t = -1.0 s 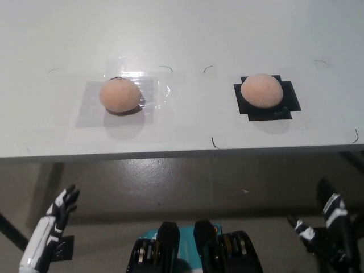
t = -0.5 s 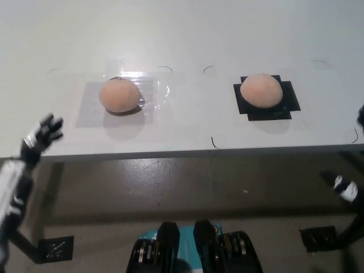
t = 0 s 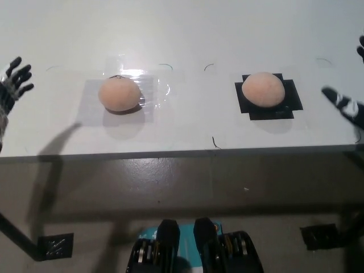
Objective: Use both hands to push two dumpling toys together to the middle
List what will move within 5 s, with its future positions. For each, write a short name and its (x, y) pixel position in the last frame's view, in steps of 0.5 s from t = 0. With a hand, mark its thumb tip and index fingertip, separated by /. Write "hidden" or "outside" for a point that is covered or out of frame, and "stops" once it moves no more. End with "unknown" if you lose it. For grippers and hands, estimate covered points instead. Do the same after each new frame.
peach plush dumpling toy with sunglasses: (119, 93) (118, 93) (118, 92) (118, 92) (118, 92) (120, 93) (133, 101) (150, 108) (164, 111) (176, 117) (180, 121)
peach plush dumpling toy: (263, 89) (263, 89) (264, 88) (264, 88) (264, 88) (263, 88) (257, 90) (237, 94) (213, 103) (211, 110) (217, 113)
left robot hand: (0, 80)/(19, 58) (18, 40)/(39, 31) (61, 30)/(73, 29) (82, 43)/(91, 49) (81, 51)/(92, 58) (89, 63)/(100, 68) (111, 69)/(122, 73) (136, 76)/(147, 76) (157, 72)/(164, 75) (180, 75)/(184, 77) (188, 79)/(191, 79)
right robot hand: (324, 89)/(363, 27) (303, 53)/(338, 13) (296, 56)/(326, 30) (291, 64)/(319, 41) (280, 72)/(306, 50) (261, 84)/(287, 60) (251, 89)/(275, 65) (230, 92)/(253, 67) (205, 98)/(228, 72) (197, 105)/(219, 76) (203, 103)/(225, 75)

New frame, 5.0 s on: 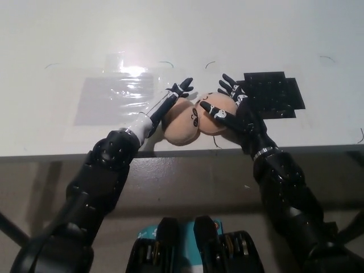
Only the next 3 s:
peach plush dumpling toy: (217, 113) (219, 110) stops
left robot hand: (189, 80)/(192, 79) (164, 74)/(169, 71) (109, 62)/(119, 55) (91, 126)/(111, 110) (77, 181)/(97, 164) (74, 220)/(89, 206) (68, 230)/(86, 215)
right robot hand: (201, 103)/(224, 75) (224, 103)/(248, 71) (266, 111)/(293, 72) (287, 169)/(312, 126) (284, 214)/(308, 179) (285, 234)/(308, 213) (286, 242)/(308, 217)

